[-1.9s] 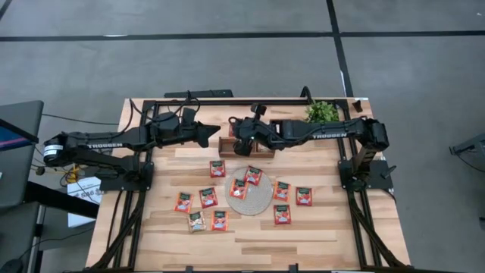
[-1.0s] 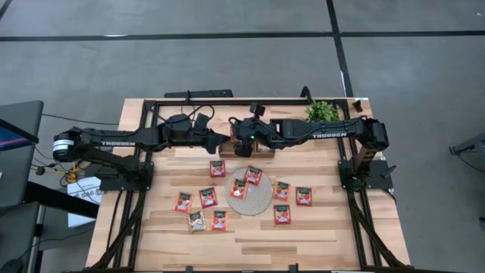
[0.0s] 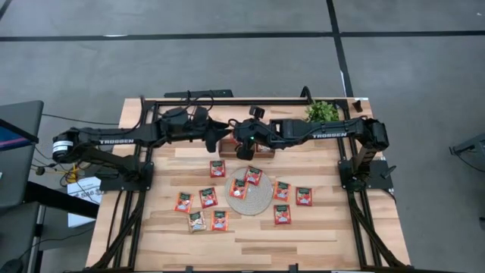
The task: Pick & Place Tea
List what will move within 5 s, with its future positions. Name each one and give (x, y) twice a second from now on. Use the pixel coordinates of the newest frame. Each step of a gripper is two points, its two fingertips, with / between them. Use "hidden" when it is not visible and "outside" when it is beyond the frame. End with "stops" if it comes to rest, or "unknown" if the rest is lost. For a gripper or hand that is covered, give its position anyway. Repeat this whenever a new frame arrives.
orange tea packet: (236, 136) (236, 137) (235, 138) (234, 139) (233, 138) (232, 135) (239, 133) (247, 134) (246, 136) stops
robot's left gripper: (229, 125)/(232, 130) (229, 127)/(232, 133) (231, 128)/(233, 135) (234, 126)/(236, 132) (233, 128)/(233, 128) (230, 127)/(230, 127) (244, 129)/(244, 129) stops
robot's right gripper: (238, 129)/(238, 129) (237, 129)/(237, 129) (236, 130)/(236, 130) (237, 130)/(237, 130) (236, 131)/(236, 131) (244, 130)/(245, 126) (272, 131)/(273, 127) (274, 136)/(275, 132) (272, 135)/(273, 131) (269, 135)/(270, 131) (267, 134)/(268, 131)

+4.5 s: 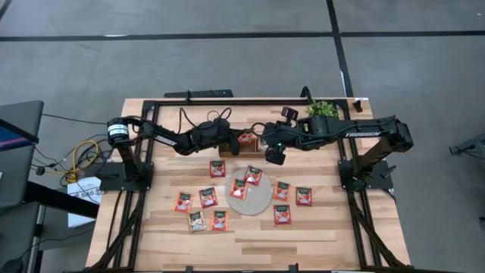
robot's left gripper: (244, 131)/(244, 131) (244, 131)/(244, 131) (247, 131)/(247, 131) (247, 132)/(247, 132) (246, 132)/(247, 132) (245, 129)/(248, 133) (218, 133)/(221, 138) (204, 138)/(207, 142) stops
robot's right gripper: (269, 135)/(270, 131) (267, 134)/(268, 131) (267, 135)/(268, 131) (266, 134)/(267, 130) (265, 134)/(267, 130) (265, 134)/(267, 130) (282, 161)/(283, 158) (286, 183)/(287, 179) (287, 187)/(289, 182) stops

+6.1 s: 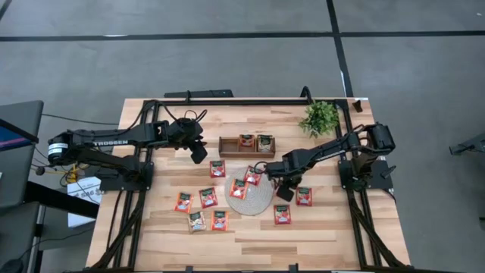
orange tea packet: (282, 187) (283, 183) (275, 173) (256, 149) (246, 138) (246, 140) stops
robot's right gripper: (290, 185)/(290, 185) (290, 183)/(290, 183) (282, 168)/(282, 168) (261, 142)/(261, 142) (258, 131)/(258, 131) (255, 137)/(255, 137) (254, 137)/(254, 137) (253, 137)/(253, 137) (253, 137)/(253, 137) (252, 138)/(252, 138) (252, 142)/(252, 138)

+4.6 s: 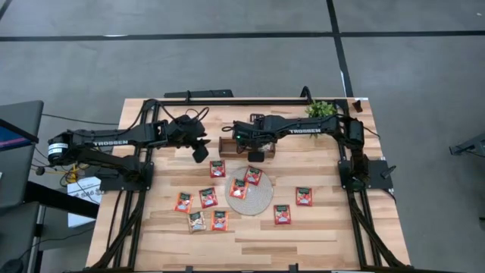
robot's left gripper: (208, 135)/(211, 140) (205, 135)/(207, 140) (193, 142)/(196, 147) (191, 145)/(193, 150) stops
robot's right gripper: (252, 140)/(252, 139) (252, 143)/(252, 138) (242, 166)/(241, 162) (236, 179)/(236, 174) (237, 184)/(237, 180) (240, 187)/(241, 183) (240, 187)/(240, 183) (238, 183)/(239, 178) stops

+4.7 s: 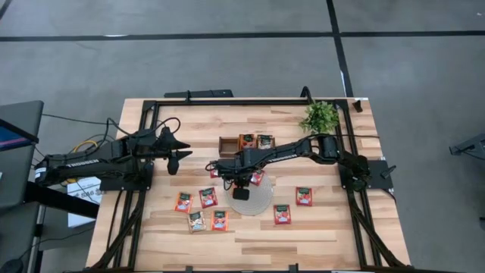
orange tea packet: (239, 184) hidden hidden hidden hidden hidden hidden (246, 145) stops
robot's right gripper: (240, 183)/(240, 182) (239, 177)/(239, 177) (247, 150)/(247, 150) (246, 139)/(246, 139) (246, 140)/(246, 140) (246, 139)/(246, 139) (247, 143)/(247, 143) (248, 145)/(248, 142) (251, 132)/(252, 128) (278, 129)/(278, 129) (291, 142)/(291, 142)

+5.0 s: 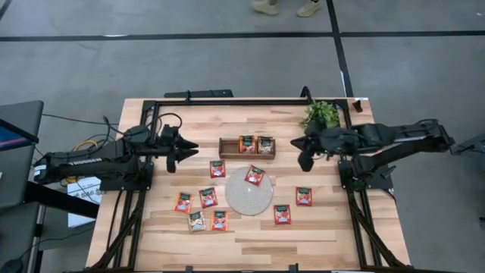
orange tea packet: (183, 202) (183, 202) (183, 202) (183, 202) (183, 202) (183, 202) (183, 202) (183, 202) (184, 201) (188, 199) (197, 184)
robot's left gripper: (199, 145)/(198, 150) (212, 149)/(212, 154) (216, 166)/(216, 171) (208, 191)/(209, 196) (192, 190)/(193, 196) (185, 188)/(185, 194) (186, 190)/(186, 196) (186, 190)/(186, 196) (186, 193)/(186, 195) (187, 193)/(187, 193) (188, 180)/(188, 180)
robot's right gripper: (291, 142)/(291, 142) (298, 147)/(298, 147) (309, 145)/(309, 145) (309, 147)/(309, 147) stops

